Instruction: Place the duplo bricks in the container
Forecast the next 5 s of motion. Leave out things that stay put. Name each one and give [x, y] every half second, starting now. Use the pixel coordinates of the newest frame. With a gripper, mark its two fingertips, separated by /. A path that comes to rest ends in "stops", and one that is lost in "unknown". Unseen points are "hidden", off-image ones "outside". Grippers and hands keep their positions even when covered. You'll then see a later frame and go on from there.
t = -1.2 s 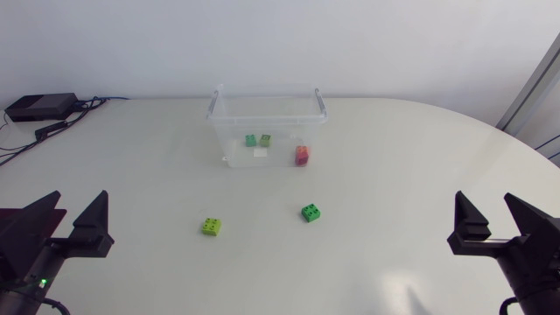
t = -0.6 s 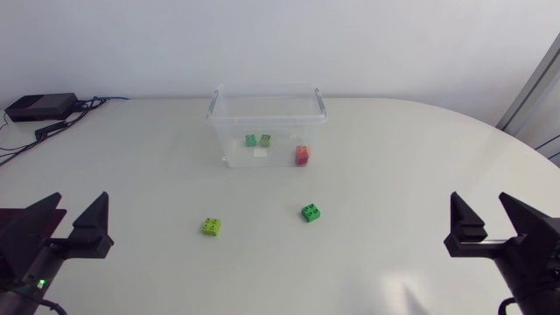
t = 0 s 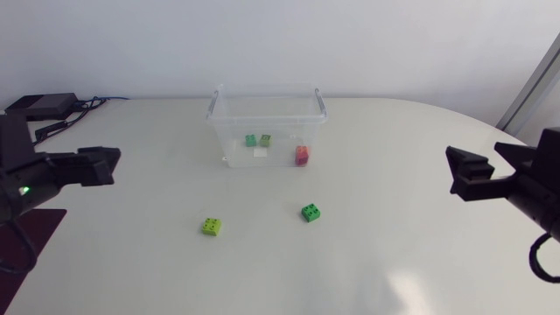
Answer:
lime green duplo brick: [211, 227] [211, 227] [211, 227] [211, 227] [207, 218] [201, 170] [210, 113] [230, 119] [253, 149] [264, 156] [260, 155]
dark green duplo brick: [311, 213] [311, 213] [311, 213] [311, 213] [311, 213] hidden hidden hidden [315, 125] [308, 80] [299, 107]
robot's left gripper: [80, 160]/[126, 157] [144, 188]/[182, 190] [182, 208]/[215, 215] [194, 220]/[222, 229] [204, 227]/[215, 230] [195, 171]/[207, 172] [203, 115]/[215, 116] [226, 98]/[237, 98] [213, 83]/[245, 87] [171, 63]/[213, 64] [129, 119]/[173, 125]
robot's right gripper: [439, 154]/[490, 150] [408, 157]/[453, 152] [370, 189]/[406, 181] [349, 205]/[381, 191] [328, 215]/[358, 199] [307, 218]/[331, 201] [305, 219]/[320, 209] [310, 209]/[319, 203] [311, 129]/[322, 125] [298, 77]/[310, 74] [268, 94]/[288, 86]

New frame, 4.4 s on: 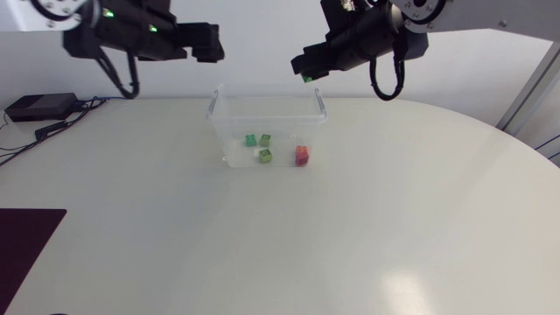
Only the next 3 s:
lime green duplo brick: [265, 156] [261, 155] [257, 154] stops
dark green duplo brick: [310, 74] [300, 101] [291, 128] [282, 155] stops
robot's left gripper: [187, 61]/[226, 62] [138, 108]/[181, 113] [90, 141]/[136, 147] [50, 165]/[102, 171] [30, 170]/[86, 173] [43, 180]/[97, 182] [69, 193]/[118, 196]
robot's right gripper: [302, 77]/[314, 74] [273, 83]/[286, 79] [274, 93]/[306, 81] [356, 88]/[400, 74] [447, 128]/[504, 118] [453, 167]/[510, 160] [438, 194]/[489, 192]

